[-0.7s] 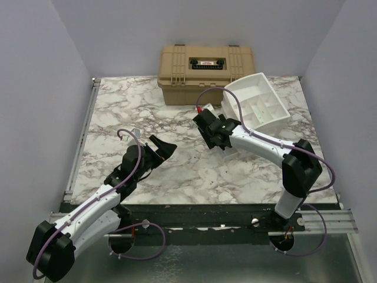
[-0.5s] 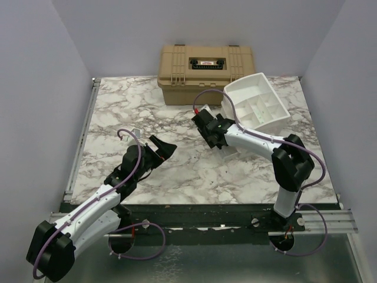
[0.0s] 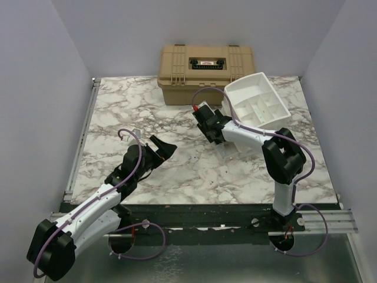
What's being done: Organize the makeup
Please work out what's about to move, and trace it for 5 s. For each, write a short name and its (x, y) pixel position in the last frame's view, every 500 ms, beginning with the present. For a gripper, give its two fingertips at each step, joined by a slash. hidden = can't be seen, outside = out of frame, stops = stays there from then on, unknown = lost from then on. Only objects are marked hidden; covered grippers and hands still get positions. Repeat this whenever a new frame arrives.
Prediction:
robot's right gripper: (215, 134)/(226, 127) (208, 136)/(221, 127) (206, 132)/(213, 127) (209, 138)/(215, 134) (210, 126)/(216, 123) (212, 133)/(219, 129) (212, 132)/(221, 127) (214, 133)/(220, 128) (206, 125)/(215, 118) (213, 134)/(219, 131) (210, 132)/(217, 128)

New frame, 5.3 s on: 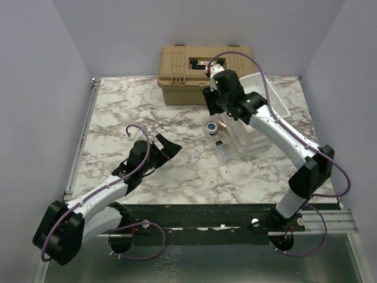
clear plastic drawer: (231, 138) (231, 138) (231, 138) (232, 138) (232, 137) (236, 136) (247, 132) stops
robot's left gripper: (169, 155)/(181, 146) (183, 146)/(195, 140) (195, 145)/(208, 140) (201, 144)/(213, 139) (209, 142)/(218, 138) (216, 138)/(223, 134) (230, 136)/(236, 133) (231, 138)/(236, 136) (211, 134)/(219, 131) (176, 114)/(195, 110) (130, 110)/(154, 102)
robot's right gripper: (209, 107)/(219, 102) (236, 86)/(258, 82) (273, 82)/(291, 88) (275, 87)/(290, 95) (262, 93)/(274, 100) (260, 93)/(272, 99) (260, 93)/(271, 99) (261, 92)/(273, 99) (275, 86)/(292, 94) (278, 90)/(297, 95) (275, 96)/(293, 100)

